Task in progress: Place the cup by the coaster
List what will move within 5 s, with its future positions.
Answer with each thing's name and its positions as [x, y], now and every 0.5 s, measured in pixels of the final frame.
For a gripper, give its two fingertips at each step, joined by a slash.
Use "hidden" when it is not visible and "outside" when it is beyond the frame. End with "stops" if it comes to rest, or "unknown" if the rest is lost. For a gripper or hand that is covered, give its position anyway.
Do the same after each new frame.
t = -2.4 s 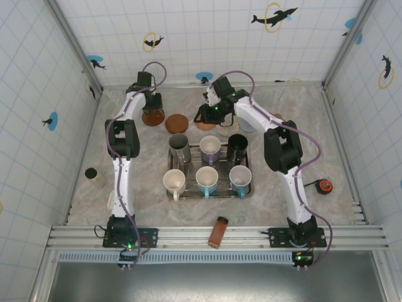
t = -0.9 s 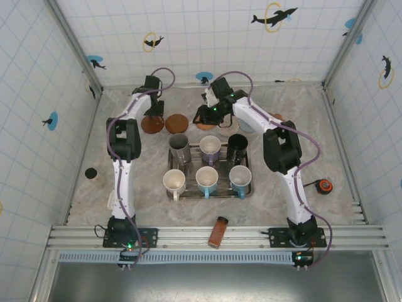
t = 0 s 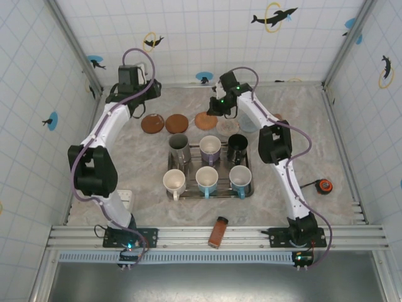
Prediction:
robot's left gripper: [151, 88]/[161, 85] [155, 91]/[165, 88] [160, 96]/[170, 93] [160, 95]/[170, 92] [160, 96]/[170, 93] [160, 96]/[170, 93] [159, 93]/[169, 91] [161, 94]/[171, 91] [187, 93]/[196, 91] [194, 106]/[203, 105] [197, 113]/[205, 112]
robot's right gripper: [208, 113]/[208, 113] [205, 118]/[205, 118] [205, 121]/[205, 121] [201, 123]/[202, 123] [202, 125]/[202, 126] [201, 125]/[202, 125] [204, 124]/[206, 124] [220, 112]/[223, 112] [224, 121]/[228, 121] [224, 128]/[228, 129] [221, 128]/[224, 129]

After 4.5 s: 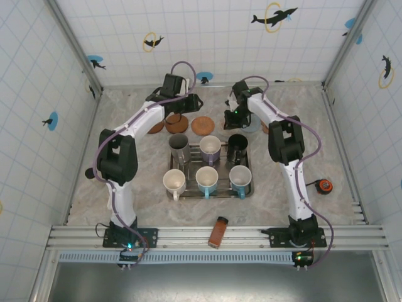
robot's left gripper: [194, 106]/[203, 104] [197, 113]/[204, 112] [202, 115]/[209, 114] [202, 108]/[209, 107] [198, 97]/[206, 96] [197, 100]/[205, 99] [197, 101]/[205, 100] [197, 100]/[205, 99] [196, 97]/[203, 97] [182, 92]/[192, 92] [165, 105]/[177, 105]
robot's right gripper: [224, 128]/[228, 129] [221, 128]/[224, 129] [220, 128]/[225, 128] [225, 122]/[231, 123] [241, 115]/[245, 116] [245, 120]/[248, 121] [246, 122]/[249, 123] [245, 122]/[250, 123] [245, 113]/[250, 114] [250, 110]/[256, 111] [240, 126]/[249, 125]

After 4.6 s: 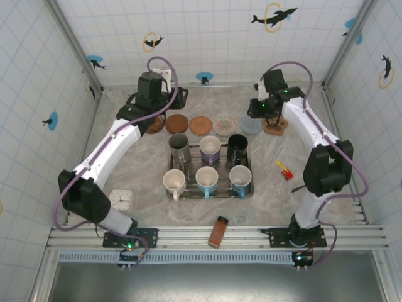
black mug: [237, 148] [237, 148] [237, 148] [237, 148] [237, 148] [237, 148] [238, 146] [242, 140] [246, 133] [262, 124] [274, 117]
robot's left gripper: [178, 93]/[188, 92] [162, 107]/[174, 106] [156, 113]/[169, 113] [156, 115]/[170, 114] [157, 115]/[170, 115] [157, 114]/[170, 114] [156, 115]/[170, 114] [155, 114]/[168, 114] [154, 114]/[167, 114] [154, 113]/[167, 112] [154, 110]/[167, 109]
robot's right gripper: [248, 113]/[255, 113] [240, 130]/[249, 129] [235, 149]/[248, 147] [234, 156]/[244, 154] [235, 157]/[243, 156] [236, 159]/[240, 158] [238, 158]/[242, 158] [240, 155]/[243, 154] [246, 146]/[250, 145] [260, 131]/[264, 131] [275, 126]/[279, 126]

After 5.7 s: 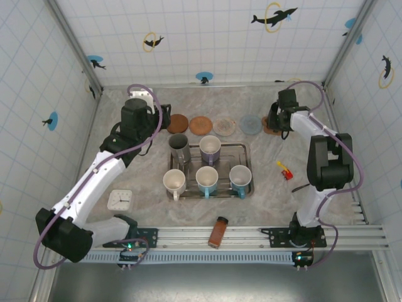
robot's left gripper: [157, 107]/[170, 106] [157, 107]/[170, 106] [157, 107]/[170, 106] [157, 107]/[170, 106] [154, 108]/[168, 107] [156, 124]/[171, 123] [159, 136]/[173, 136] [165, 146]/[179, 146] [167, 151]/[181, 151] [170, 153]/[184, 154] [172, 155]/[185, 156]
robot's right gripper: [275, 124]/[278, 124] [275, 125]/[279, 126] [275, 126]/[278, 126] [272, 125]/[278, 126] [272, 117]/[284, 118] [264, 115]/[277, 117] [260, 118]/[272, 120] [258, 130]/[269, 132] [255, 132]/[267, 135] [253, 132]/[264, 135] [252, 132]/[263, 135]

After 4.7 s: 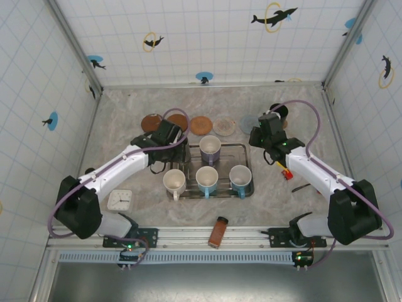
grey metal mug: [180, 149] [180, 149] [180, 149] [180, 149] [179, 146] [179, 126] [171, 119] [161, 117] [153, 115] stops
robot's left gripper: [172, 154]/[185, 154] [173, 156]/[185, 157] [176, 157]/[182, 157] [178, 157]/[180, 158] [176, 155]/[179, 155] [179, 135]/[182, 135] [166, 114]/[168, 114] [156, 117]/[159, 117] [153, 125]/[155, 125] stops
robot's right gripper: [252, 133]/[263, 135] [252, 133]/[263, 135] [251, 134]/[263, 136] [251, 134]/[263, 136] [251, 134]/[263, 136] [247, 134]/[258, 136] [239, 133]/[249, 135] [236, 134]/[245, 136] stops

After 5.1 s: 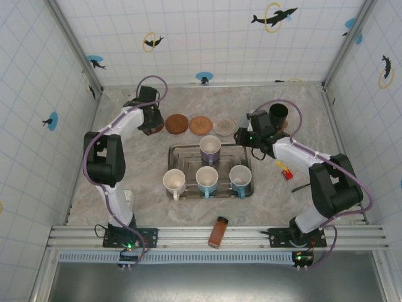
robot's left gripper: [151, 124]/[154, 123] [150, 124]/[152, 124] [150, 124]/[153, 124] [151, 124]/[153, 124] [151, 124]/[153, 124] [148, 124]/[155, 123] [140, 113]/[151, 110] [136, 108]/[148, 104] [145, 105]/[159, 102] [163, 117]/[177, 115] [163, 117]/[178, 116]
robot's right gripper: [234, 136]/[243, 137] [234, 136]/[243, 138] [233, 135]/[242, 136] [233, 135]/[242, 137] [233, 135]/[242, 137] [233, 135]/[241, 137] [231, 137]/[240, 139] [228, 140]/[239, 141] [222, 140]/[236, 139] [213, 147]/[230, 144] [208, 152]/[223, 150]

